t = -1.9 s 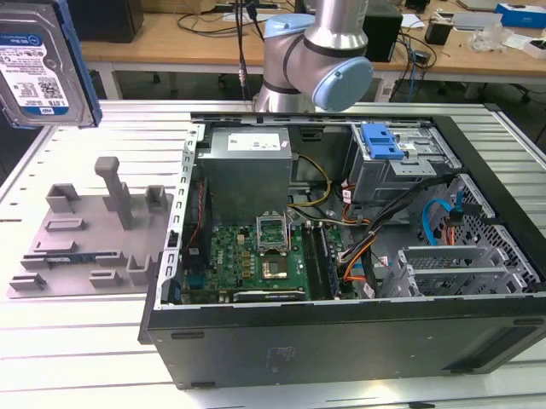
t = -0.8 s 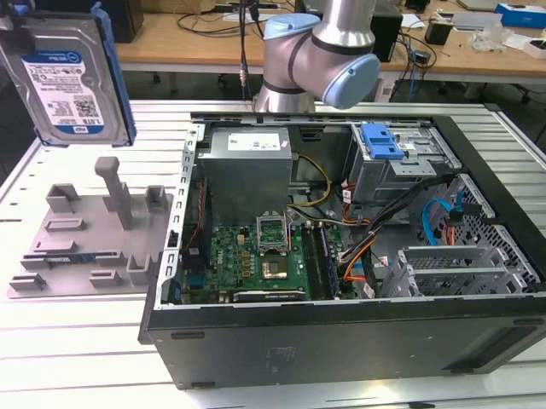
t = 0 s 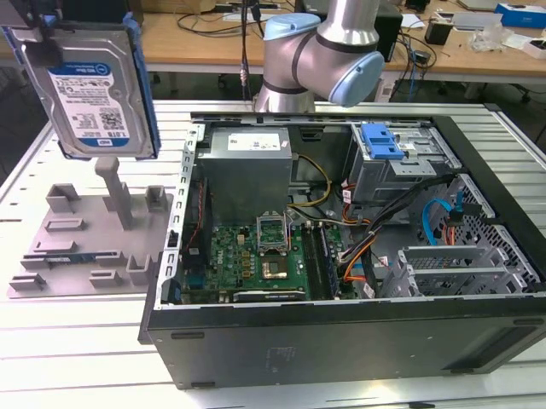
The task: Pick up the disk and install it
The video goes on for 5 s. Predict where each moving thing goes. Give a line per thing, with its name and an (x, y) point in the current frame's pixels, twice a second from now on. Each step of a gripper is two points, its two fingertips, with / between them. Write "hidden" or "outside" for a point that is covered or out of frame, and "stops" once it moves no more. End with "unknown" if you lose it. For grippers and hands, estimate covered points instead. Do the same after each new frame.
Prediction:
hard disk in blue caddy: (90, 91) (114, 101) (141, 111) (169, 121) (194, 130) (226, 139) (267, 149) (308, 157) (345, 162) (371, 166) (379, 166)
gripper: (69, 64)/(61, 77) (92, 72)/(84, 86) (119, 81)/(112, 96) (145, 89)/(141, 105) (173, 96)/(170, 113) (207, 105)/(206, 123) (249, 114)/(250, 133) (284, 120)/(288, 140) (322, 125)/(329, 146) (349, 128)/(357, 148) (349, 128)/(358, 148)

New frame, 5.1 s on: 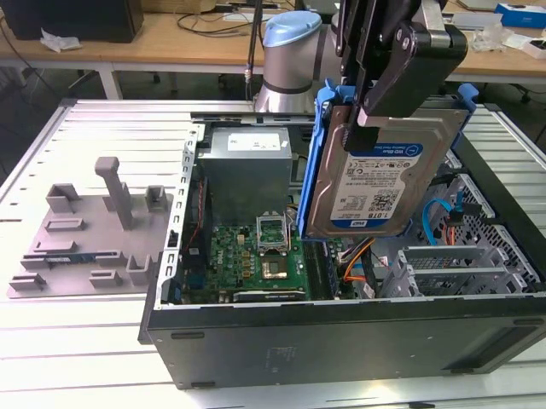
hard disk in blue caddy: (381, 166) (381, 166) (381, 165) (381, 165) (381, 165) (384, 165) (387, 165) (387, 165) (391, 166) (402, 167) (427, 168)
gripper: (349, 128)/(358, 148) (349, 128)/(358, 148) (349, 128)/(358, 148) (349, 128)/(358, 148) (350, 126)/(358, 147) (353, 127)/(362, 148) (355, 128)/(364, 149) (355, 128)/(364, 149) (356, 128)/(365, 149) (373, 128)/(383, 149) (405, 129)/(417, 149)

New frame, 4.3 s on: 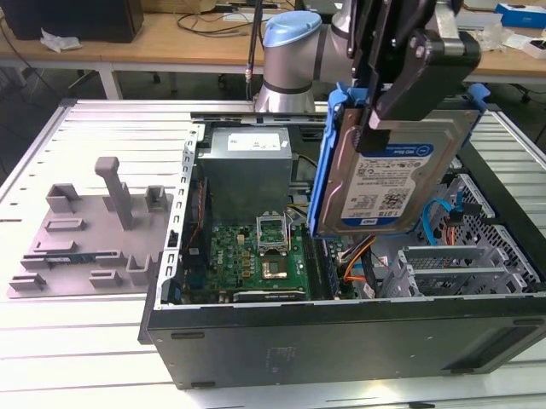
hard disk in blue caddy: (392, 166) (417, 167) (442, 168) (466, 169) (483, 170) (499, 171) (506, 173) stops
gripper: (364, 128)/(374, 149) (395, 128)/(406, 149) (416, 129)/(429, 150) (439, 130)/(453, 150) (460, 131)/(476, 151) (478, 133)/(495, 153) (487, 134)/(503, 154) stops

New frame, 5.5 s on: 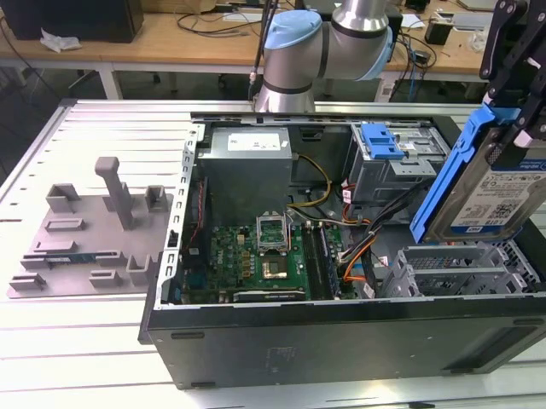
hard disk in blue caddy: (504, 177) (503, 180) (502, 183) (500, 187) (499, 190) (499, 192) (498, 195) (497, 197) (496, 200) (495, 202) (494, 205)
gripper: (483, 140)/(499, 160) (482, 143)/(497, 163) (482, 146)/(497, 167) (480, 150)/(495, 170) (481, 152)/(496, 173) (480, 154)/(495, 175) (479, 157)/(494, 177) (478, 159)/(492, 180) (477, 162)/(491, 183) (476, 164)/(490, 185) (476, 168)/(490, 189)

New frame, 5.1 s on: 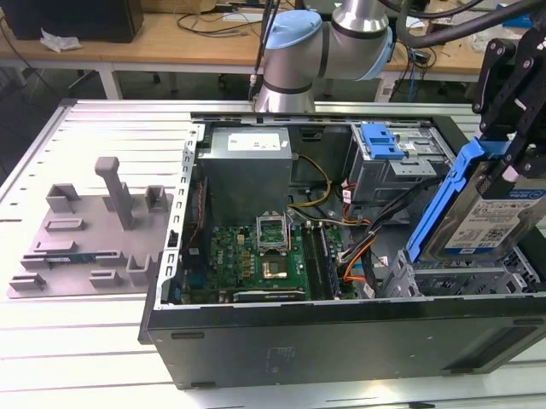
hard disk in blue caddy: (494, 205) (492, 211) (490, 216) (487, 221) (484, 227) (480, 233) (477, 239) (466, 257) (442, 294) stops
gripper: (476, 168)/(490, 189) (473, 173)/(487, 194) (470, 178)/(483, 199) (467, 183)/(480, 204) (464, 188)/(477, 209) (459, 196)/(471, 216) (454, 204)/(466, 224) (453, 206)/(465, 228) (451, 201)/(468, 232) stops

